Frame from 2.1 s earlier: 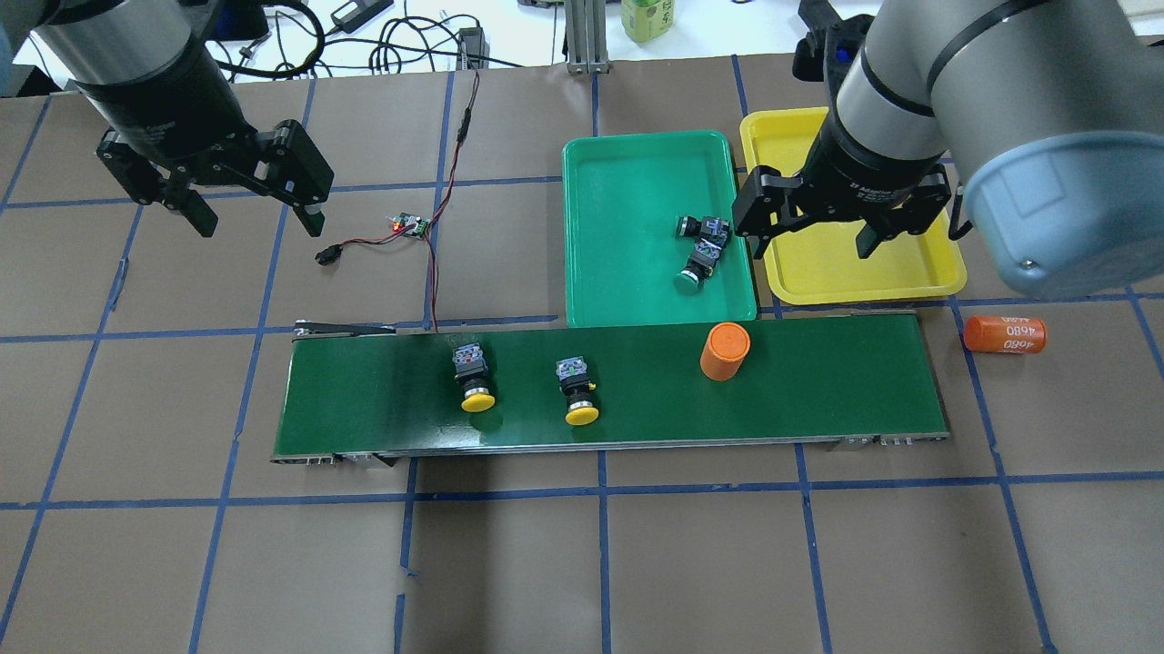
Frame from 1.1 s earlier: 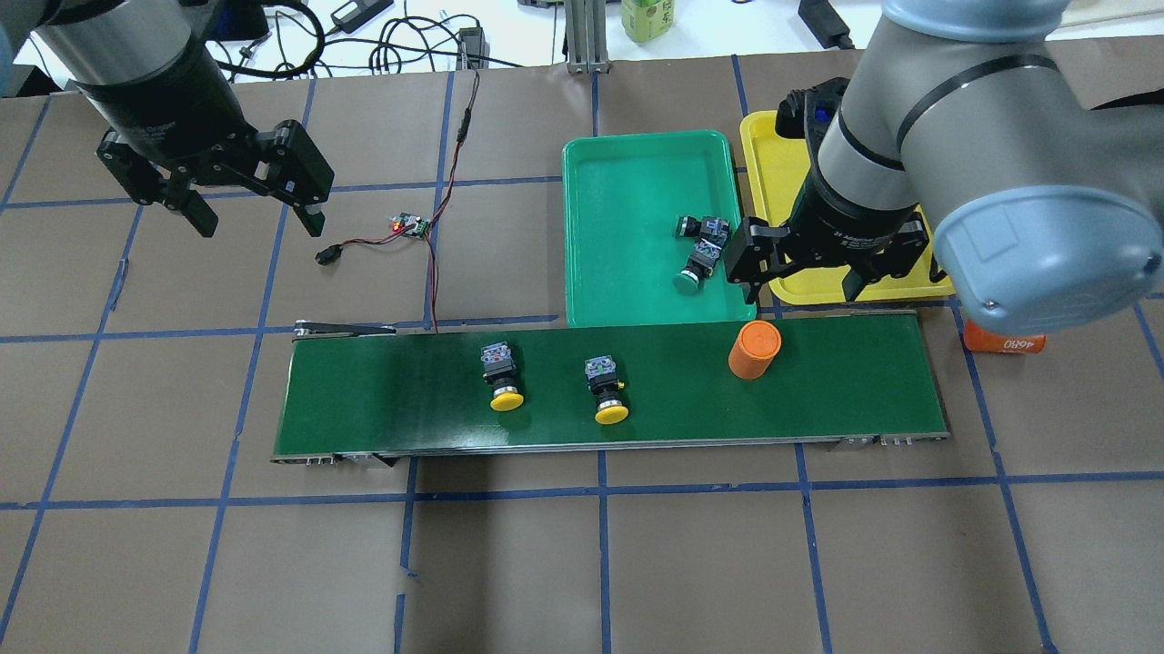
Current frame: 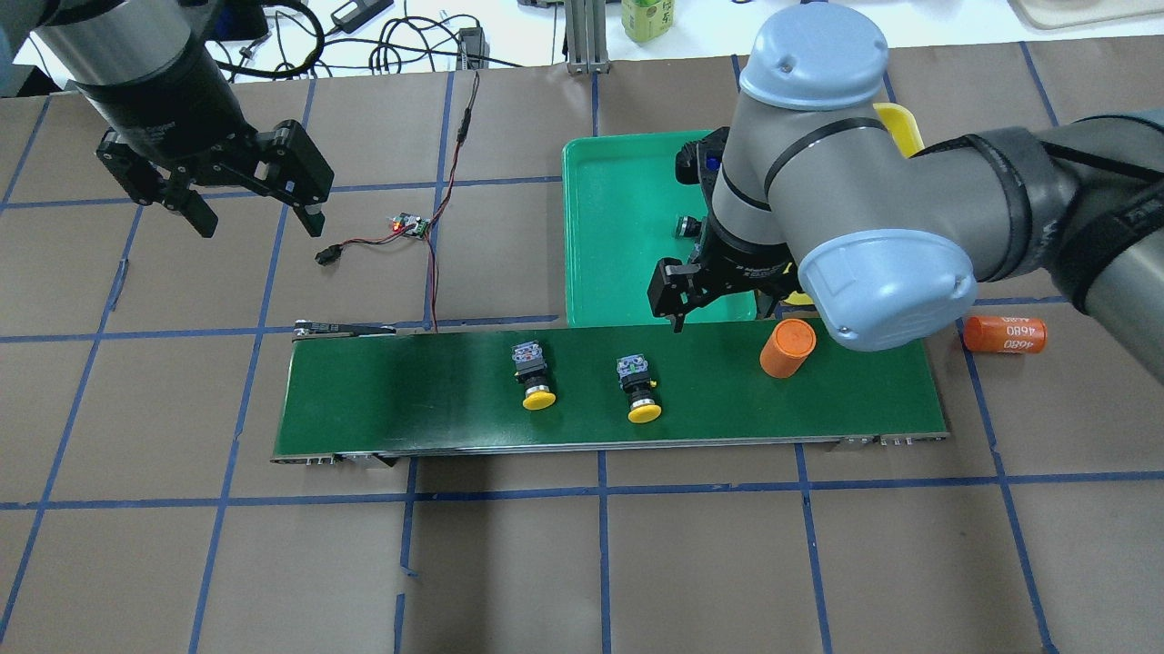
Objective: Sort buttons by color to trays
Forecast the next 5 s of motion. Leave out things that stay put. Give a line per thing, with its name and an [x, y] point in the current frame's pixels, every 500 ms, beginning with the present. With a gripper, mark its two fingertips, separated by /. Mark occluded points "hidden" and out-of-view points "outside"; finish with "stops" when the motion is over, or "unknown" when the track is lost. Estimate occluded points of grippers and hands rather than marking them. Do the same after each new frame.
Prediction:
yellow push button: [638, 389] [653, 388] [667, 387] [679, 387] [682, 384] [700, 319] [743, 237] [816, 186] [860, 200] [868, 216] [868, 216]
yellow push button: [533, 376] [547, 375] [562, 374] [572, 374] [587, 373] [602, 372] [612, 372] [626, 371] [642, 371] [655, 370] [667, 369]
plain orange cylinder: [788, 347] [802, 347] [816, 347] [826, 345] [844, 345] [859, 344] [870, 342] [885, 342] [901, 341] [917, 340] [936, 340]
robot's right gripper: [680, 323]/[761, 311] [660, 339]/[737, 329] [640, 358]/[713, 353] [642, 381]/[712, 381] [666, 395]/[695, 395] [674, 339]/[700, 340] [752, 212]/[778, 215] [811, 176]/[835, 178] [862, 203]/[886, 205] [853, 190]/[916, 195] [779, 178]/[852, 174]

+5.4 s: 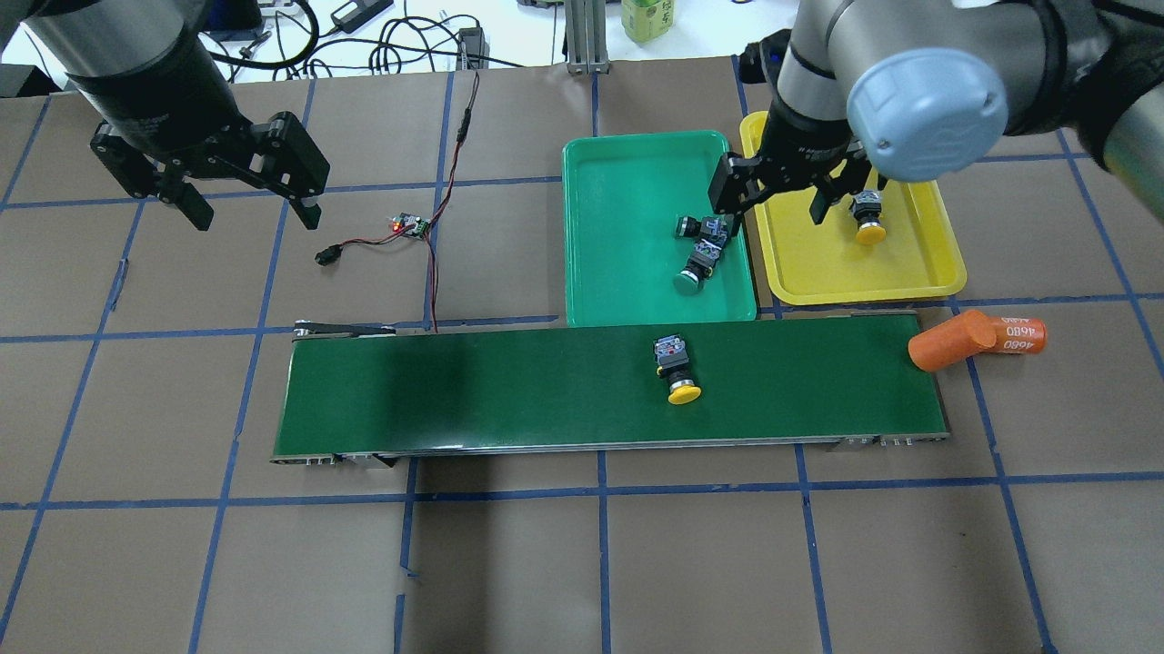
yellow push button: [677, 369] [693, 369] [706, 369] [721, 369] [732, 357] [780, 257] [808, 234] [829, 225] stops
plain orange cylinder: [951, 340] [973, 399] [978, 426] stops
robot's right gripper: [722, 251]/[798, 240] [688, 315]/[762, 305] [679, 343]/[749, 335] [686, 365]/[750, 358] [707, 360]/[737, 357] [753, 255]/[784, 254] [811, 203]/[840, 205] [813, 221]/[841, 225] [809, 203]/[869, 213] [828, 200]/[911, 211] [824, 254]/[929, 260]

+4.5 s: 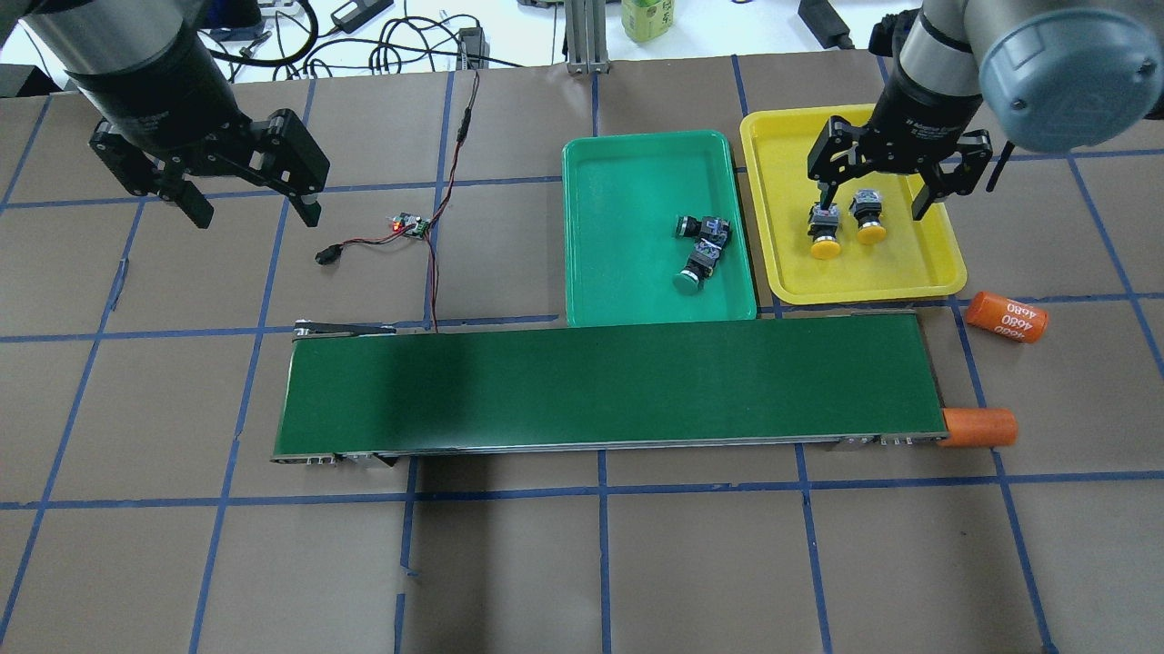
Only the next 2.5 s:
robot's right gripper: [829, 203]/[913, 214] [822, 262]/[928, 267] [840, 303]/[949, 311] [858, 292]/[968, 303] stops

